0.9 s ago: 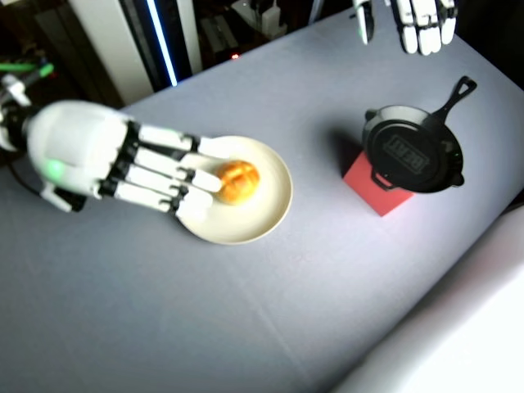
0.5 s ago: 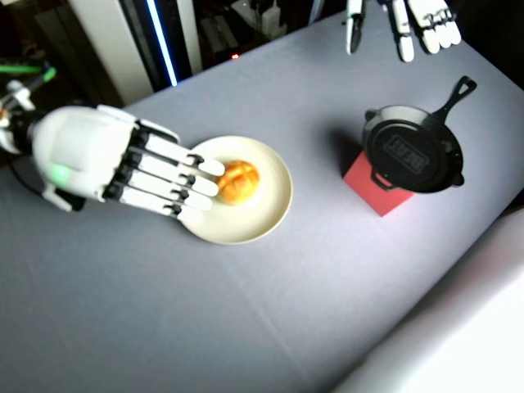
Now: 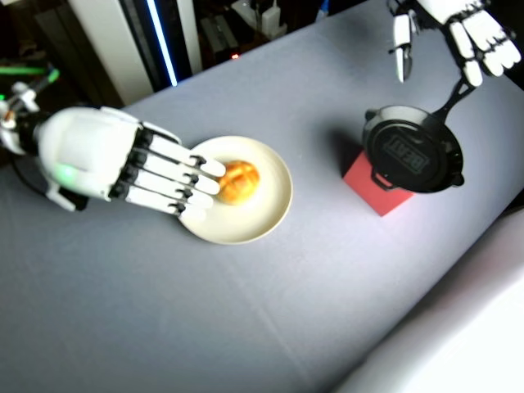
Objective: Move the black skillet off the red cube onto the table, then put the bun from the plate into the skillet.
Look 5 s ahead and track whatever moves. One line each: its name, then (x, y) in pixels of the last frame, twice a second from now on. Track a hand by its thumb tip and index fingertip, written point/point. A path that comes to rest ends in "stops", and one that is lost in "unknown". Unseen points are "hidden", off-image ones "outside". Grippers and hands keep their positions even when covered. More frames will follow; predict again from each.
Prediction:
black skillet: (416, 144) (416, 144) (413, 134) (410, 125) (398, 111) (352, 80) (321, 77) (319, 101) (320, 100) (321, 123) (320, 125)
left robot hand: (179, 142)/(224, 171) (180, 145)/(221, 175) (181, 145)/(222, 175) (181, 145)/(222, 175) (182, 145)/(223, 175) (182, 143)/(222, 175) (183, 142)/(221, 176) (187, 143)/(226, 175) (207, 150)/(253, 171) (225, 167)/(257, 179) (236, 163)/(261, 172)
right robot hand: (402, 80)/(476, 84) (420, 108)/(490, 132) (419, 100)/(475, 123) (417, 93)/(459, 114) (411, 84)/(440, 102) (387, 68)/(407, 79) (365, 67)/(384, 76) (354, 78)/(379, 95) (349, 65)/(384, 90) (343, 58)/(389, 71) (345, 55)/(395, 65)

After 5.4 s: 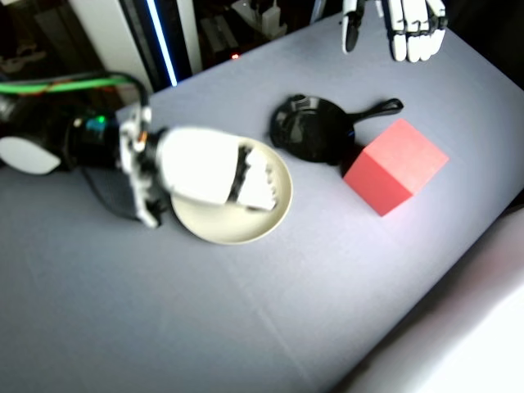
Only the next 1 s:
left robot hand: (246, 160)/(264, 165) (285, 138)/(308, 139) (324, 117)/(352, 113)
right robot hand: (346, 52)/(400, 60) (353, 41)/(411, 49) (361, 30)/(423, 37)

